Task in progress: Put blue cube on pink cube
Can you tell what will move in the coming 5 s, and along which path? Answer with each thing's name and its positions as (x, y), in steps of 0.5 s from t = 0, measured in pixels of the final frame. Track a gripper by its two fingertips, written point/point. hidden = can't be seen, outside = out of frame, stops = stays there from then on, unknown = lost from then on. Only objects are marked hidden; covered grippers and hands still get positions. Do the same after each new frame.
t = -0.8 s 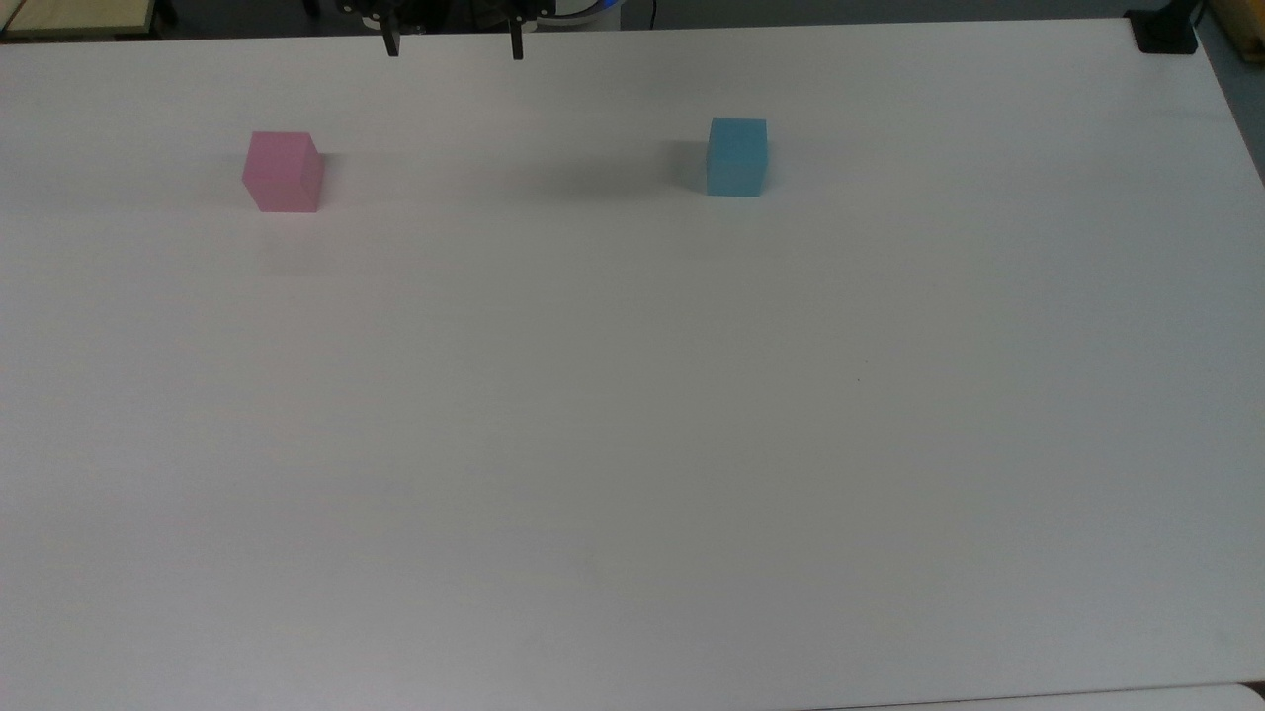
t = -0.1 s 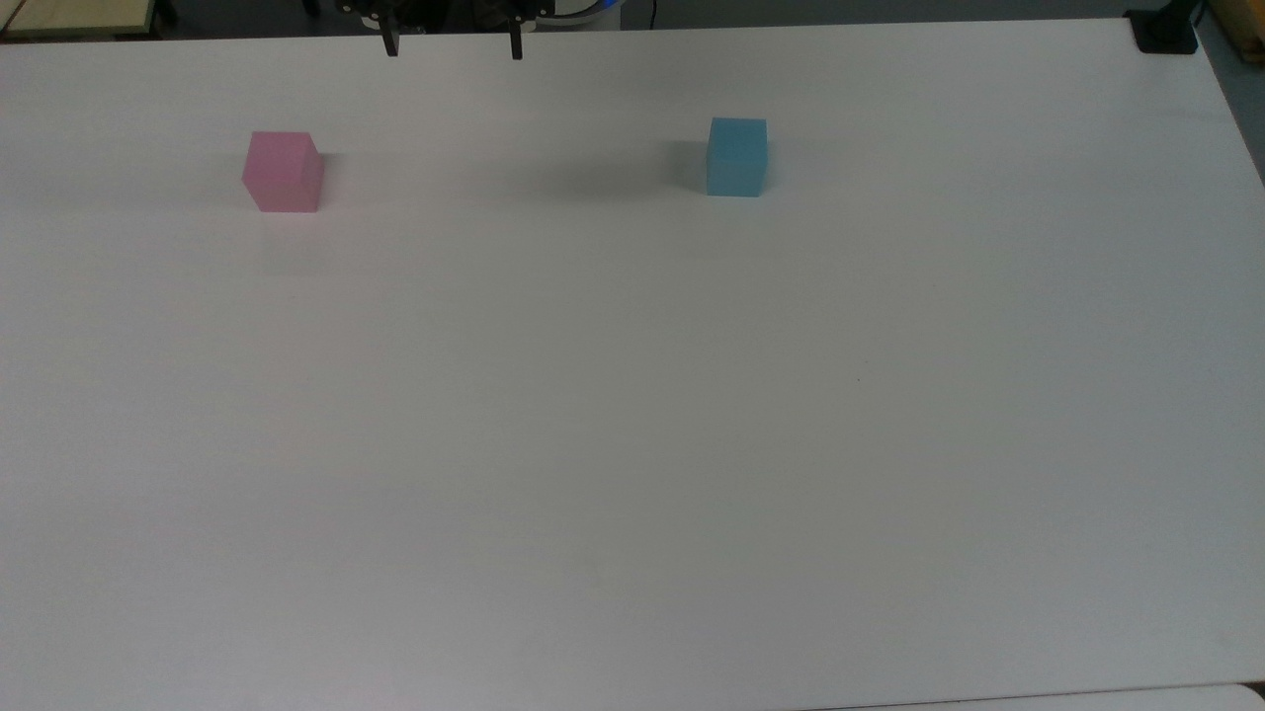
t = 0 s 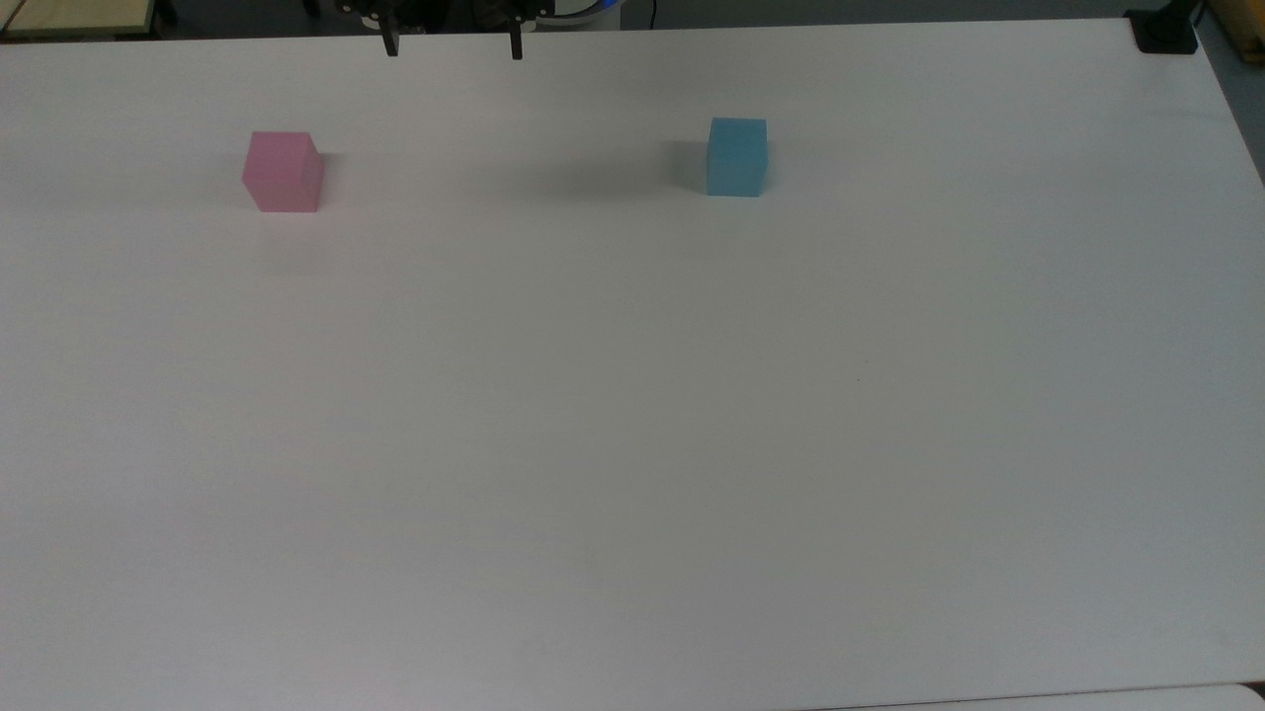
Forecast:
blue cube: (737, 156) (737, 156) (737, 156) (737, 156) (737, 156) (737, 156) (737, 156) (737, 156) (740, 157) (753, 124) (722, 74)
black two-finger gripper: (393, 53)/(518, 57) (397, 54)/(521, 58) (437, 60)/(560, 60) (548, 49)/(667, 49) outside outside (708, 111)/(794, 111) (704, 145)/(787, 143) (708, 161)/(778, 155) (719, 130)/(786, 121) (685, 80)/(760, 69)

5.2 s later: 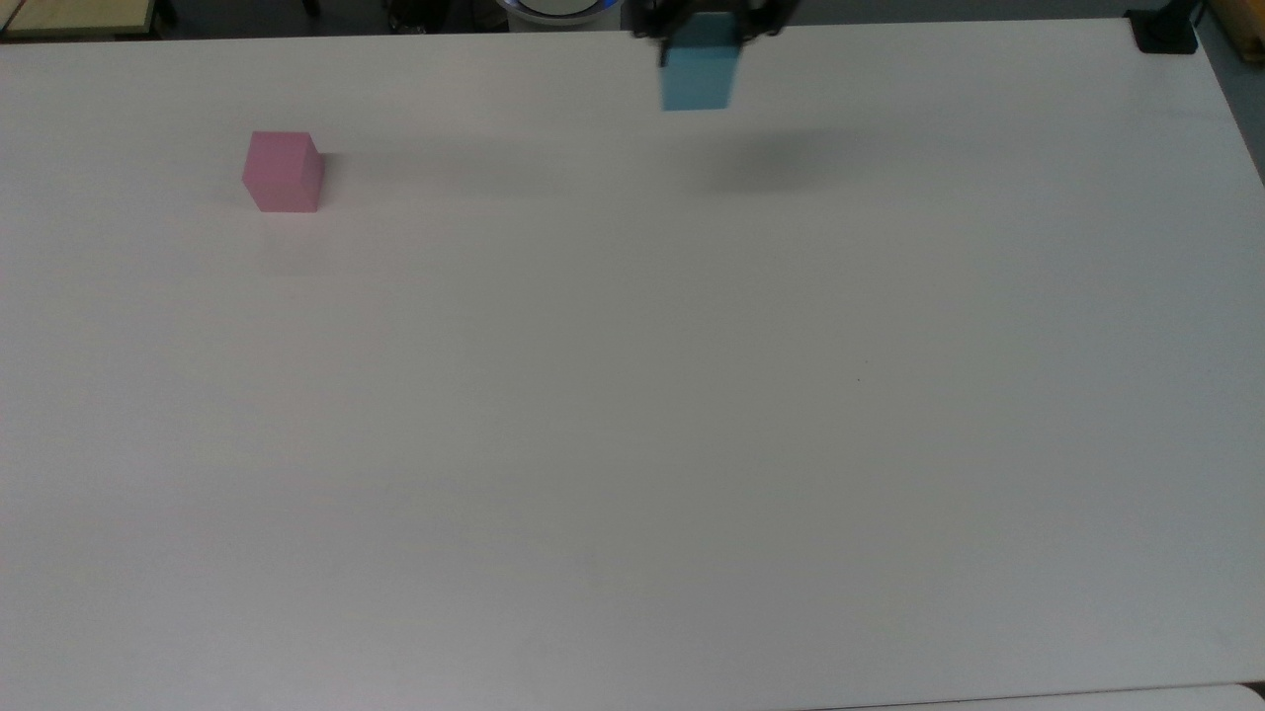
blue cube: (698, 59) (430, 76) (294, 94) (255, 90) (234, 95) (245, 102) (261, 124) (273, 134) stops
black two-finger gripper: (660, 65)/(737, 53) (391, 71)/(468, 84) (251, 83)/(326, 102) (212, 80)/(288, 98) (193, 85)/(264, 102) (205, 94)/(276, 108) (222, 116)/(290, 130) (233, 127)/(303, 140) (226, 137)/(308, 138) (201, 112)/(301, 112) (304, 80)/(423, 87)

